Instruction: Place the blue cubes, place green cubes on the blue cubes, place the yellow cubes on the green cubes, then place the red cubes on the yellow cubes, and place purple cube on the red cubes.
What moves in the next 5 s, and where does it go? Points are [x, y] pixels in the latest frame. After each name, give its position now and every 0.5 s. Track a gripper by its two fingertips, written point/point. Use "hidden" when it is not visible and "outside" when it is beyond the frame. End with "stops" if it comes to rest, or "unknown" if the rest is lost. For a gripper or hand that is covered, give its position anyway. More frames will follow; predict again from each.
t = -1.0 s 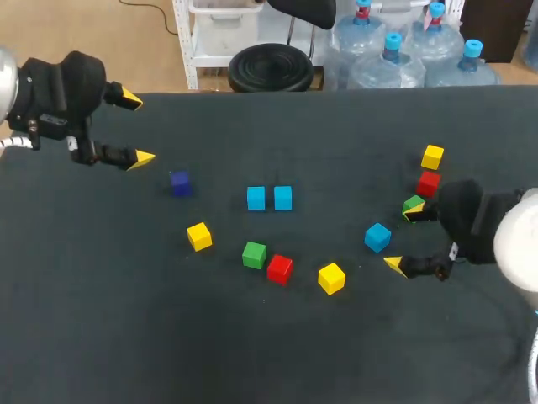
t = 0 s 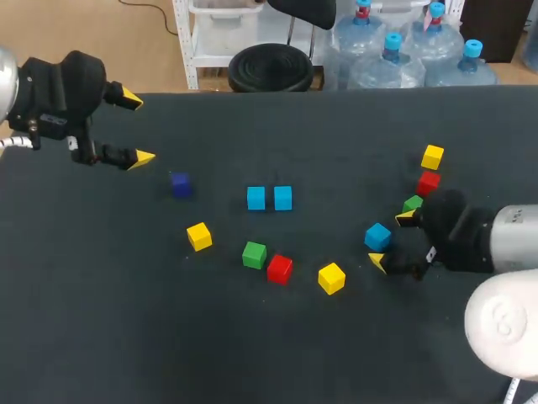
light blue cube: [377, 237] [377, 237] [375, 234] [383, 211] [390, 188] [391, 166] [391, 139] [374, 146] [363, 151] [363, 153] [365, 158]
robot's right gripper: [375, 258]/[400, 222] [378, 245]/[391, 227] [376, 240]/[384, 228] [380, 221]/[385, 207] [396, 194]/[400, 178] [393, 171]/[400, 158] [392, 142]/[402, 135] [371, 147]/[381, 144] [362, 155]/[372, 151] [363, 155]/[373, 148] [368, 163]/[375, 151]

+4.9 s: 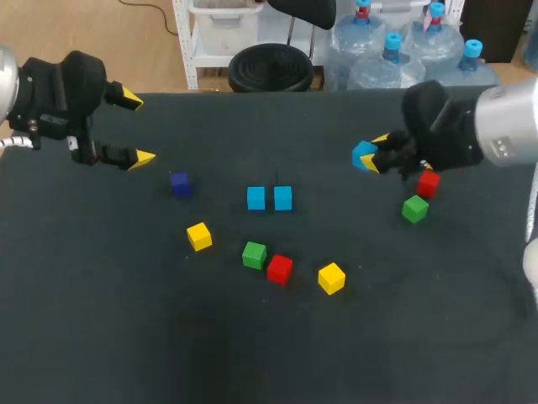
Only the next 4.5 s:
light blue cube: [366, 157] [364, 165] [359, 169] [347, 172] [340, 171] [340, 177] [340, 194] [333, 205] [329, 209] [331, 213]
robot's right gripper: [367, 161]/[375, 149] [366, 172]/[372, 158] [361, 175]/[366, 160] [347, 179]/[351, 163] [342, 178]/[346, 162] [343, 185]/[347, 169] [342, 201]/[347, 187] [335, 213]/[339, 199] [327, 217]/[335, 194] [334, 208]/[348, 166]

